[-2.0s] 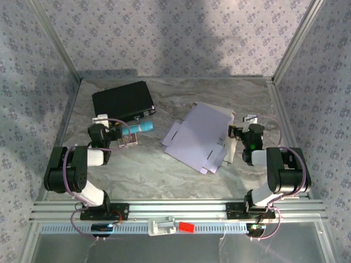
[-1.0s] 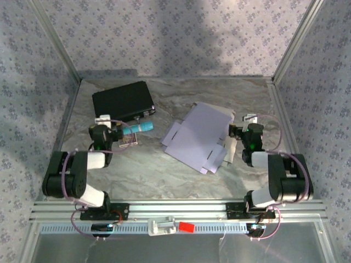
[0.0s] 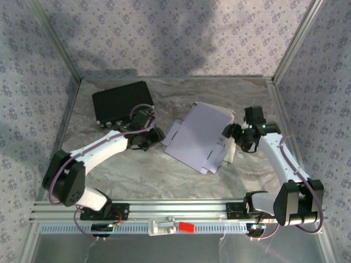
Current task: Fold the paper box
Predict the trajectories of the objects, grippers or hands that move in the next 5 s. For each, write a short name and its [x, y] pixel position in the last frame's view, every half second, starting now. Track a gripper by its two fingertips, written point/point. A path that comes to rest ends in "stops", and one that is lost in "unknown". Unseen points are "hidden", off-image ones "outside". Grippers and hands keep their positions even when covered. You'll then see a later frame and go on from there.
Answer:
purple paper box: [197, 138] [197, 138] [197, 138] [199, 136] [200, 134] [201, 131] [201, 129] [202, 129] [203, 127] [202, 121] [194, 108]
flat gray cardboard blanks: [203, 134] [203, 134] [203, 134] [203, 132] [204, 131] [204, 129] [205, 128] [206, 128] [207, 127] [207, 124] [202, 121]
robot's left gripper: [153, 144]/[162, 138] [161, 142]/[169, 136] [163, 137]/[169, 132] [164, 138]/[170, 134] [163, 139]/[170, 136] [158, 135]/[170, 127] [163, 147]/[170, 133] [168, 143]/[172, 131] [168, 136]/[169, 133] [168, 123]/[168, 123] [164, 109]/[164, 109]
robot's right gripper: [225, 134]/[237, 143] [222, 143]/[230, 150] [221, 137]/[228, 144] [220, 132]/[224, 139] [223, 130]/[223, 130] [224, 123]/[224, 124] [225, 119]/[225, 120] [225, 122]/[226, 122] [226, 122]/[226, 122] [227, 114]/[228, 119] [237, 110]/[242, 127]

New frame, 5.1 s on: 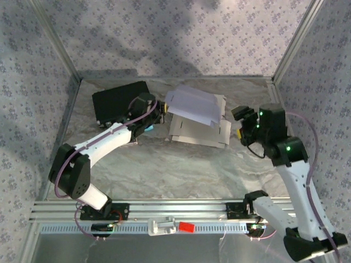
purple paper box: [193, 106] [195, 101] [195, 100] [199, 101] [204, 98] [208, 104] [210, 112] [203, 125] [196, 139] [193, 151] [212, 156]
robot's left gripper: [165, 106]/[165, 106] [169, 102]/[169, 102] [170, 102]/[170, 102] [172, 105]/[171, 101] [166, 105]/[170, 85] [154, 100]/[161, 83] [145, 105]/[154, 94] [141, 115]/[150, 104] [156, 121]/[165, 111] [147, 127]/[156, 118] [179, 128]/[187, 123]
robot's right gripper: [233, 113]/[237, 129] [197, 118]/[199, 134] [200, 110]/[200, 117] [206, 99]/[206, 99] [215, 81]/[215, 81] [224, 69]/[224, 70] [229, 94]/[229, 94] [205, 115]/[205, 115] [205, 117]/[205, 117] [203, 123]/[203, 123] [227, 131]/[227, 131]

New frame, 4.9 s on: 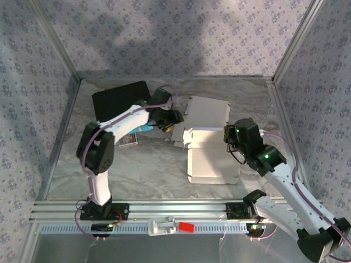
purple paper box: [211, 155] [217, 159] [210, 152] [192, 150] [190, 152] [191, 154] [192, 155] [191, 154] [190, 153] [189, 151] [187, 150]
flat gray cardboard blanks: [205, 126] [207, 122] [210, 107] stops
robot's left gripper: [173, 128]/[181, 123] [192, 127]/[199, 124] [191, 105]/[199, 100] [148, 93]/[157, 85] [138, 136]/[144, 133] [152, 141]/[157, 142] [158, 143]/[163, 145] [163, 144]/[167, 146] [165, 142]/[168, 143] [165, 140]/[168, 141] [165, 138]/[168, 139]
robot's right gripper: [225, 129]/[225, 130] [230, 132]/[229, 132] [221, 124]/[221, 124] [198, 122]/[198, 122] [194, 125]/[194, 125] stops

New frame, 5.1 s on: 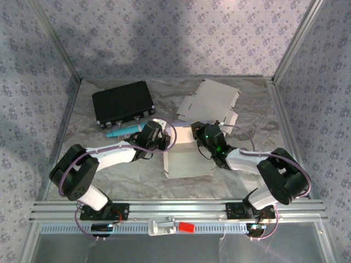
purple paper box: [187, 150] [185, 150] [185, 150] [184, 150] [184, 151] [179, 151] [178, 151] [177, 151] [176, 149] [176, 148] [178, 140]
robot's left gripper: [165, 138]/[168, 138] [166, 136]/[166, 137] [166, 136]/[167, 136] [166, 136]/[167, 136] [163, 136]/[163, 136] [155, 138]/[155, 138] [154, 138]/[155, 138] [154, 138]/[154, 138] [153, 136]/[153, 136] [154, 136]/[154, 136] [154, 132]/[154, 132]
robot's right gripper: [192, 124]/[192, 124] [192, 125]/[192, 125] [191, 124]/[191, 124] [192, 124]/[192, 124] [196, 118]/[198, 129] [204, 118]/[209, 128] [196, 117]/[201, 123] [190, 118]/[195, 124] [194, 135]/[201, 140] [194, 146]/[201, 149] [195, 131]/[200, 133]

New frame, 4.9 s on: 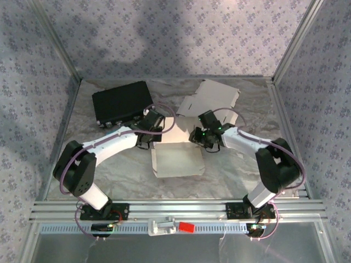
purple paper box: [177, 145] [184, 119] [184, 119] [184, 118] [185, 120] [188, 126] [184, 145] [180, 150] [183, 151] [186, 154] [187, 154]
robot's left gripper: [154, 133]/[154, 133] [159, 114]/[159, 114] [163, 108]/[163, 108] [163, 110]/[163, 110] [163, 111]/[163, 111] [164, 116]/[164, 116] [161, 141]/[161, 141] [156, 137]/[156, 137] [159, 138]/[159, 138] [162, 141]/[162, 141] [161, 144]/[161, 144]
robot's right gripper: [192, 139]/[197, 141] [226, 102]/[230, 106] [216, 90]/[219, 93] [208, 95]/[211, 97] [203, 101]/[207, 101] [204, 107]/[208, 107] [201, 137]/[204, 136] [198, 135]/[202, 134] [201, 134]/[206, 133] [217, 137]/[223, 137] [213, 142]/[218, 141]

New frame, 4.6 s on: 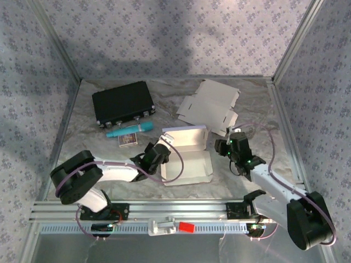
purple paper box: [186, 155] [187, 153] [188, 152] [188, 151] [188, 149] [186, 148] [183, 149] [179, 153] [180, 156] [181, 160] [180, 162]
robot's left gripper: [162, 142]/[162, 142] [161, 144]/[161, 144] [160, 146]/[160, 146] [159, 146]/[159, 146] [159, 146]/[159, 146] [159, 145]/[159, 145] [156, 135]/[156, 135] [159, 147]/[159, 147] [160, 154]/[160, 154] stops
robot's right gripper: [217, 141]/[223, 142] [212, 139]/[218, 138] [205, 134]/[210, 132] [197, 130]/[202, 127] [195, 129]/[199, 127] [195, 125]/[195, 125] [197, 121]/[197, 121] [202, 144]/[202, 144] [201, 151]/[202, 151] [200, 153]/[202, 153] [201, 154]/[201, 154]

